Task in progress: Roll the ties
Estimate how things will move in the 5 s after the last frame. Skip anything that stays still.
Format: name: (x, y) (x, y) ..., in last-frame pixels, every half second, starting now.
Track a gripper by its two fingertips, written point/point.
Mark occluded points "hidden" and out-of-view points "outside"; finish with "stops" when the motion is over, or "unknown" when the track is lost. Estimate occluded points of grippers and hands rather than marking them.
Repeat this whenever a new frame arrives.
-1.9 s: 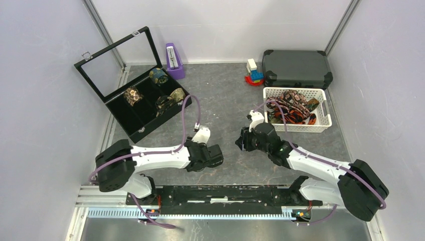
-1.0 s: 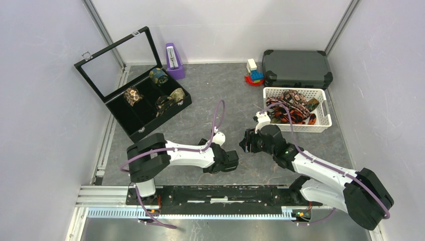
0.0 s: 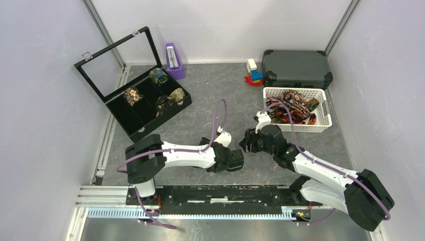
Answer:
robot's left gripper: (197, 153)/(211, 159) (195, 148)/(213, 153) (176, 150)/(194, 152) (171, 154)/(188, 152) (174, 154)/(190, 152) (177, 155)/(192, 153) (181, 157)/(196, 155) (187, 159)/(201, 157) (191, 160)/(202, 158) (193, 159)/(203, 157) (196, 159)/(201, 157)
robot's right gripper: (240, 143)/(249, 141) (235, 145)/(243, 143) (210, 148)/(216, 144) (195, 150)/(198, 148) (196, 151)/(197, 150) (201, 154)/(202, 154) (203, 156)/(204, 155) stops

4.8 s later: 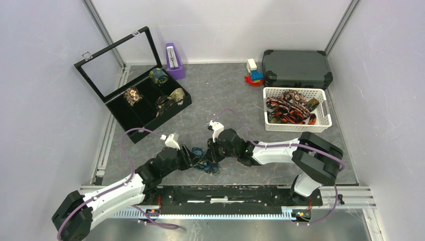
blue patterned tie: (205, 161) (205, 161) (204, 160) (203, 159) (201, 158) (198, 158) hidden (198, 152) stops
robot's right gripper: (204, 157)/(204, 157) (205, 157)/(207, 155) (213, 168)/(215, 167) (213, 166)/(215, 165) (216, 162)/(217, 161) (225, 156)/(227, 155) (230, 153)/(232, 152) (234, 152)/(236, 151) (237, 151)/(239, 150) (237, 150)/(239, 149) (235, 148)/(238, 147)

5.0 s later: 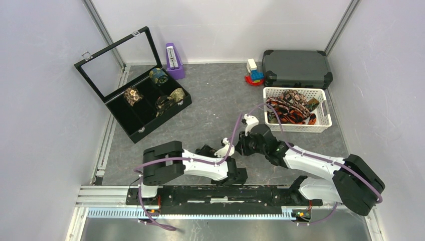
blue patterned tie: (201, 154) (202, 154) hidden hidden (208, 161) (207, 159) stops
robot's left gripper: (193, 155)/(207, 162) (197, 154)/(212, 161) (203, 154)/(220, 162) (193, 172)/(199, 175) (195, 178)/(197, 179) (200, 174)/(202, 174) (204, 169)/(205, 169) (205, 168)/(206, 168) (200, 173)/(205, 173) (192, 175)/(207, 178) (182, 168)/(200, 171)
robot's right gripper: (235, 148)/(237, 147) (231, 144)/(234, 144) (221, 137)/(222, 136) (206, 139)/(207, 138) (203, 145)/(204, 144) (202, 149)/(202, 148) (201, 155)/(202, 154) (201, 155)/(201, 154) (202, 147)/(204, 144) (203, 129)/(207, 126) (199, 148)/(200, 147)

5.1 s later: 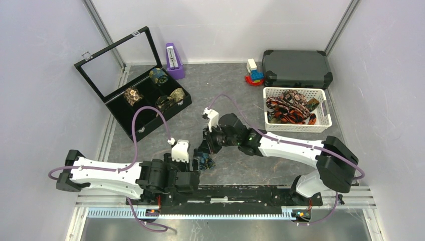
blue patterned tie: (205, 160) (204, 159) (204, 159) (205, 159) (205, 159) (205, 159) (205, 159) (205, 158) (205, 158) (202, 157) (196, 135)
robot's left gripper: (181, 168)/(199, 171) (179, 168)/(197, 170) (180, 168)/(198, 170) (180, 162)/(199, 162) (188, 160)/(204, 159) (190, 159)/(204, 156) (195, 162)/(207, 159) (200, 160)/(209, 158) (202, 159)/(207, 158) (199, 158)/(204, 156) (192, 136)/(198, 135)
robot's right gripper: (198, 149)/(199, 149) (197, 152)/(197, 152) (203, 155)/(203, 155) (206, 157)/(206, 157) (208, 158)/(208, 158) (208, 158)/(208, 158) (212, 162)/(212, 162) (215, 165)/(215, 165) (216, 165)/(216, 165) (223, 156)/(223, 156) (227, 153)/(227, 153)

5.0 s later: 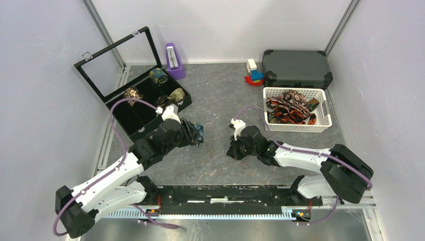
blue patterned tie: (196, 134) (170, 110) (150, 105) (146, 109) (149, 113) stops
robot's left gripper: (191, 135)/(198, 133) (165, 113)/(171, 110) (144, 107)/(150, 103) (144, 111)/(149, 106) (148, 116)/(152, 111) (149, 117)/(153, 111) (150, 120)/(152, 114) (149, 122)/(154, 109) (143, 125)/(150, 109) (125, 124)/(135, 107) (119, 130)/(133, 114)
robot's right gripper: (227, 153)/(227, 153) (227, 153)/(227, 153) (229, 156)/(229, 156) (229, 157)/(229, 157) (230, 159)/(230, 159) (229, 158)/(229, 158) (227, 159)/(227, 159) (227, 158)/(227, 158) (227, 158)/(227, 158) (227, 155)/(228, 154) (220, 145)/(230, 133)

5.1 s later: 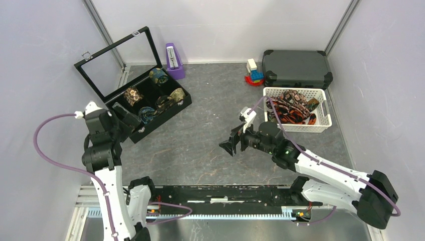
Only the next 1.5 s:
robot's left gripper: (123, 132)/(137, 117) (139, 139)/(154, 129) (137, 138)/(152, 129) unknown
robot's right gripper: (220, 143)/(231, 131) (238, 125)/(254, 115) (260, 131)/(278, 126) unknown

